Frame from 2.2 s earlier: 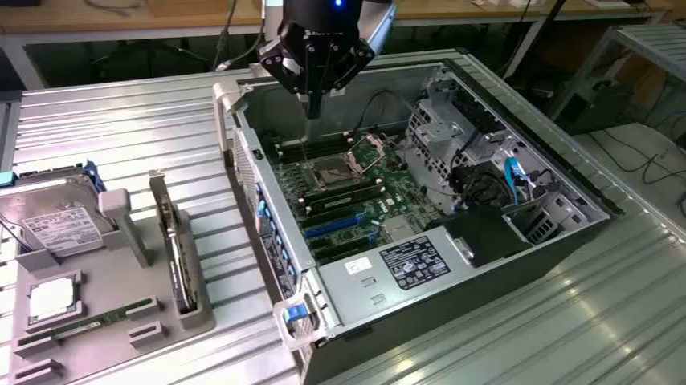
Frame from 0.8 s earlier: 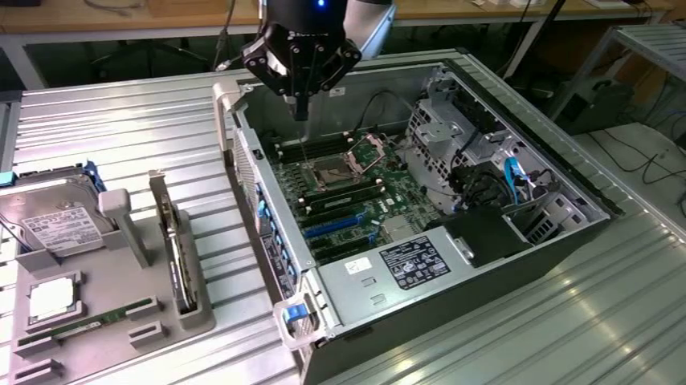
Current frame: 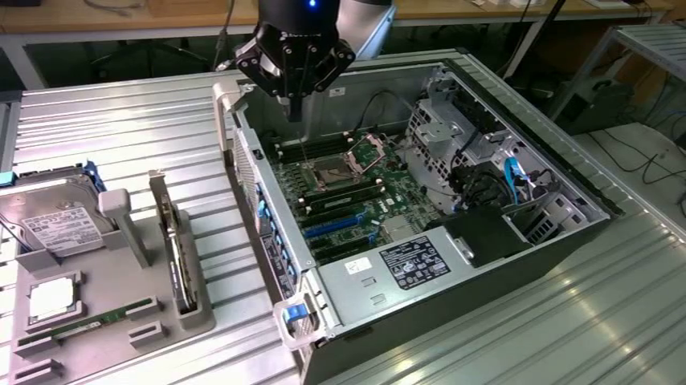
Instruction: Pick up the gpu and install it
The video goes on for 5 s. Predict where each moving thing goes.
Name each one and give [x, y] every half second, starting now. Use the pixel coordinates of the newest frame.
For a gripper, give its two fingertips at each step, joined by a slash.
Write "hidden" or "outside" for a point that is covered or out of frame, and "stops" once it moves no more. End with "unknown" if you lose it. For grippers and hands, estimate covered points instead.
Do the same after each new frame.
gripper: [294, 117]/[294, 117] [291, 117]/[290, 117] [287, 118]/[286, 118] [283, 119]/[282, 119] [277, 120]/[276, 120] [271, 121]/[270, 121] [263, 122]/[262, 122] [249, 125]/[248, 125] [236, 128]/[236, 128] [226, 131]/[226, 131] [223, 135]/[222, 135]

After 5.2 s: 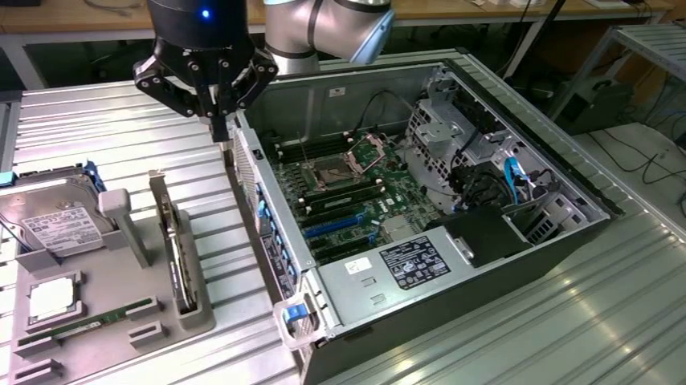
gripper: [221, 136]/[221, 136] [212, 139]/[211, 139] [161, 152]/[161, 152] [156, 160]/[156, 161] [151, 169]/[151, 169] [150, 182]/[150, 182] [147, 186]/[146, 186] [147, 186]/[146, 186] [147, 186]/[146, 186] [150, 185]/[144, 187] [161, 182]/[131, 190]

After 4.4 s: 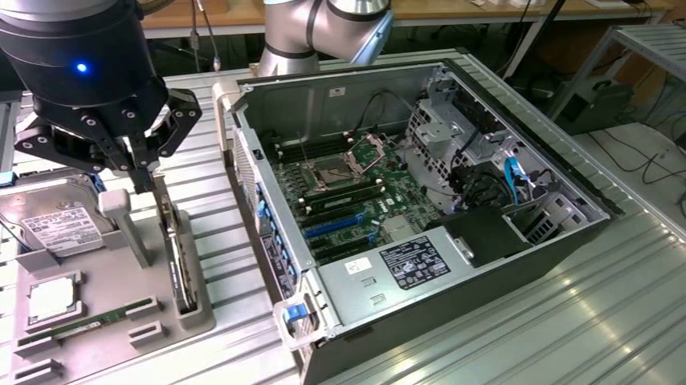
gripper: [147, 186]/[146, 186] [159, 183]/[134, 190] [171, 178]/[120, 192] [175, 176]/[115, 192] [175, 176]/[115, 192] [175, 179]/[116, 195] [176, 183]/[118, 198] [178, 189]/[120, 204] [180, 194]/[123, 210] stops

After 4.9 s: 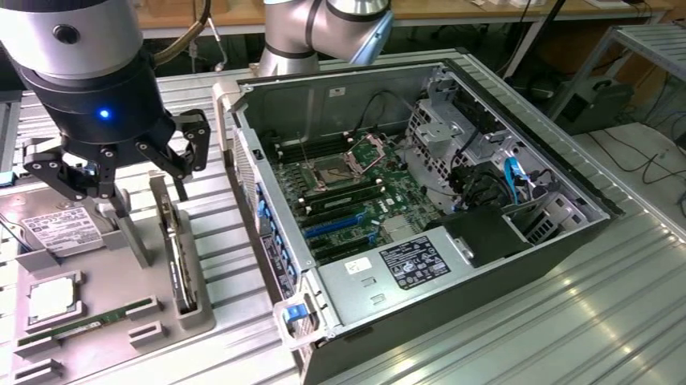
gripper: [181, 196]/[127, 211] [180, 202]/[128, 217] [180, 206]/[128, 221] [181, 210]/[130, 225] [182, 215]/[131, 229] [183, 219]/[133, 233] [185, 223]/[135, 237] [186, 228]/[137, 242] [188, 233]/[140, 247] [189, 236]/[142, 251] [190, 240]/[144, 255]

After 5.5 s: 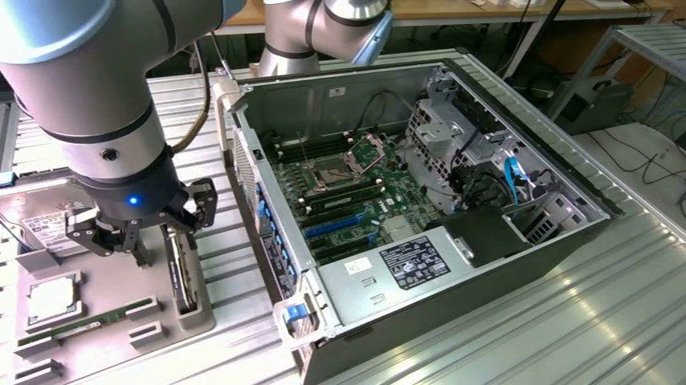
gripper: [192, 245]/[146, 259] [193, 248]/[148, 262] [194, 252]/[149, 265] [195, 256]/[151, 268] [197, 259]/[153, 272] [197, 260]/[154, 273] [198, 260]/[155, 273] [201, 259]/[158, 272] [201, 259]/[158, 272] [198, 261]/[162, 271] [195, 262]/[165, 271]

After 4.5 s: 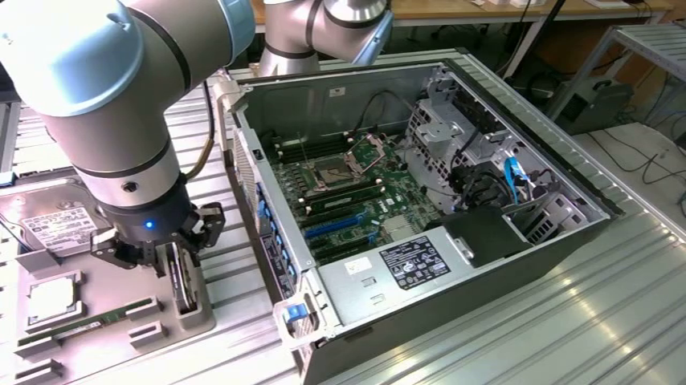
graphics card: [177, 250] [177, 250] [177, 250] [177, 250] [177, 250] [177, 250] [177, 250] [176, 249] [174, 247] [171, 242] [168, 236]
gripper: [198, 261]/[162, 271] [195, 262]/[165, 271] [190, 264]/[171, 269] [189, 264]/[171, 269] [189, 264]/[171, 269] [187, 265]/[173, 269] [187, 265]/[173, 269] [187, 264]/[172, 268] [186, 260]/[170, 264] [183, 254]/[168, 258] [181, 249]/[166, 253]

